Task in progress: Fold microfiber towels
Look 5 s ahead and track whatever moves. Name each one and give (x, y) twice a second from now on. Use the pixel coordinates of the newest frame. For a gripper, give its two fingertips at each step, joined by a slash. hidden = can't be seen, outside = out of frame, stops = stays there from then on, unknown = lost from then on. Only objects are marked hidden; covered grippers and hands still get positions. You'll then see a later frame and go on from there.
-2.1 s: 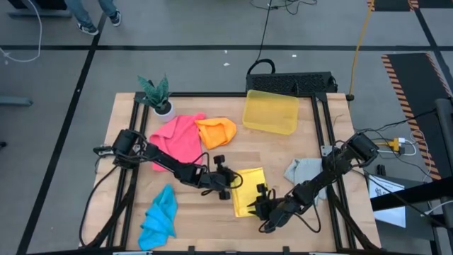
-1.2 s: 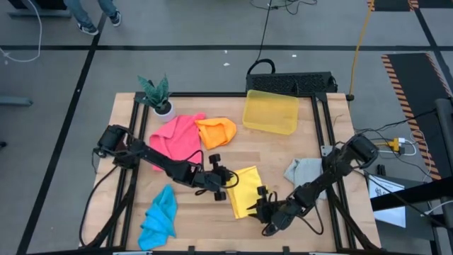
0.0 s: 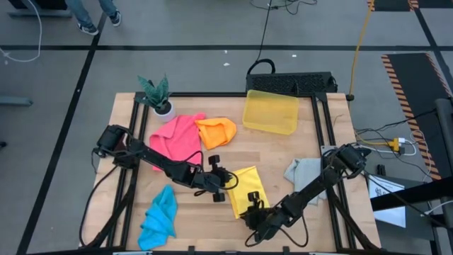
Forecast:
yellow microfiber towel: (246, 192) (243, 192) (239, 192) (238, 194) (239, 198) (239, 198) (238, 198) (238, 198) (239, 199) stops
robot's left gripper: (232, 176)/(232, 176) (226, 175)/(226, 176) (215, 178)/(216, 178) (218, 187)/(218, 188) (222, 194)/(222, 199) (242, 189)/(241, 203) (245, 193)/(244, 205) (245, 191)/(245, 204) (240, 187)/(241, 197) (231, 187)/(232, 189) (227, 191)/(227, 191)
robot's right gripper: (240, 216)/(240, 215) (241, 217)/(241, 217) (241, 213)/(241, 213) (253, 210)/(253, 210) (251, 215)/(251, 215) (249, 200)/(249, 200) (248, 200)/(248, 200) (249, 196)/(249, 196) (252, 202)/(252, 202) (255, 204)/(255, 204) (257, 206)/(257, 206)

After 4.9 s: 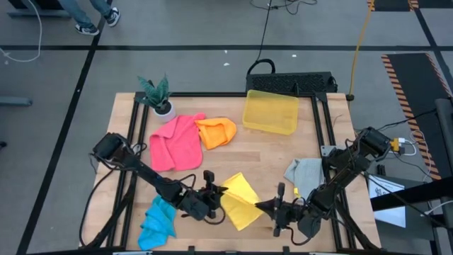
yellow microfiber towel: (241, 201) (234, 208) (231, 210) (234, 193) (235, 190) (235, 195) (237, 197) (240, 199) stops
robot's left gripper: (228, 189)/(228, 190) (221, 199)/(221, 200) (210, 215)/(210, 216) (218, 172)/(218, 173) (221, 177)/(221, 177) (218, 198)/(218, 199) (222, 203)/(222, 204) (223, 204)/(223, 205) (224, 202)/(222, 210) (232, 191)/(231, 199) (226, 174)/(227, 181)
robot's right gripper: (256, 205)/(256, 205) (254, 207)/(254, 207) (258, 217)/(258, 217) (256, 174)/(256, 174) (256, 185)/(256, 185) (250, 208)/(250, 208) (253, 211)/(253, 211) (258, 217)/(258, 217) (259, 223)/(258, 220) (257, 220)/(255, 213) (261, 196)/(261, 196)

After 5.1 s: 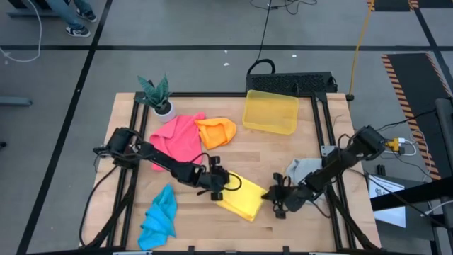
robot's left gripper: (227, 173)/(227, 180) (233, 180)/(233, 188) (224, 188)/(224, 195) (226, 177)/(226, 184) (223, 177)/(222, 184) (224, 162)/(224, 169) (224, 182)/(223, 190) (224, 173)/(224, 180) stops
robot's right gripper: (263, 199)/(263, 199) (253, 209)/(253, 209) (256, 221)/(256, 221) (248, 199)/(248, 199) (255, 196)/(255, 196) (250, 205)/(250, 205) (238, 208)/(238, 208) (238, 216)/(238, 214) (231, 211)/(232, 204) (233, 209)/(233, 207) (234, 216)/(234, 216)

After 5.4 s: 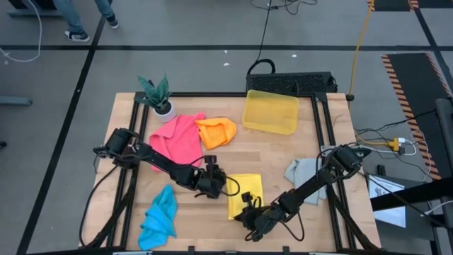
robot's left gripper: (223, 168)/(223, 175) (226, 175)/(226, 183) (228, 170)/(229, 177) (229, 168)/(229, 175) (230, 169)/(231, 176) (229, 168)/(230, 175) (230, 172)/(231, 179) (231, 172)/(232, 179) (234, 172)/(234, 180) (237, 173)/(237, 180) (238, 175)/(239, 182)
robot's right gripper: (235, 218)/(235, 218) (235, 219)/(235, 219) (235, 219)/(235, 219) (236, 226)/(233, 219) (240, 183)/(240, 177) (237, 181)/(237, 178) (237, 182)/(237, 181) (236, 183)/(235, 179) (235, 189)/(235, 189) (234, 199)/(234, 198) (237, 188)/(237, 188)

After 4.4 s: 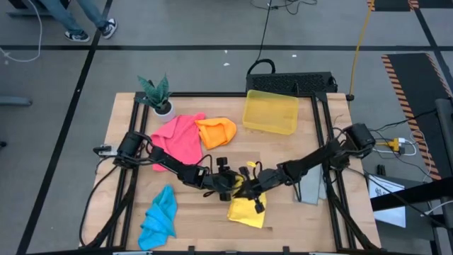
robot's right gripper: (233, 197)/(233, 197) (237, 194)/(237, 194) (243, 175)/(243, 175) (238, 186)/(238, 186) (239, 187)/(239, 187) (238, 188)/(238, 188) (243, 178)/(243, 178) (248, 175)/(248, 175) (244, 183)/(244, 183) (243, 183)/(243, 183) (242, 173)/(242, 173)

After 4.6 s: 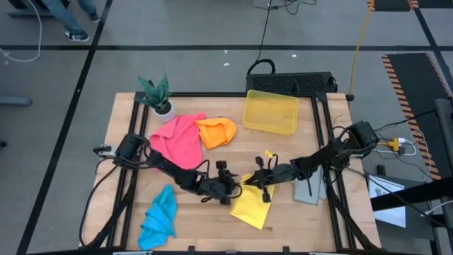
robot's left gripper: (238, 175)/(239, 183) (242, 177)/(243, 184) (243, 178)/(243, 185) (245, 178)/(245, 185) (240, 174)/(241, 181) (239, 194)/(238, 201) (235, 193)/(234, 201) (235, 198)/(233, 205) (232, 198)/(230, 206) (229, 199)/(227, 206) (226, 203)/(226, 204)
robot's right gripper: (243, 183)/(243, 183) (242, 177)/(242, 177) (243, 178)/(243, 178) (245, 173)/(245, 173) (248, 168)/(248, 168) (248, 169)/(248, 169) (248, 169)/(248, 169) (248, 169)/(248, 169) (244, 173)/(244, 173) stops

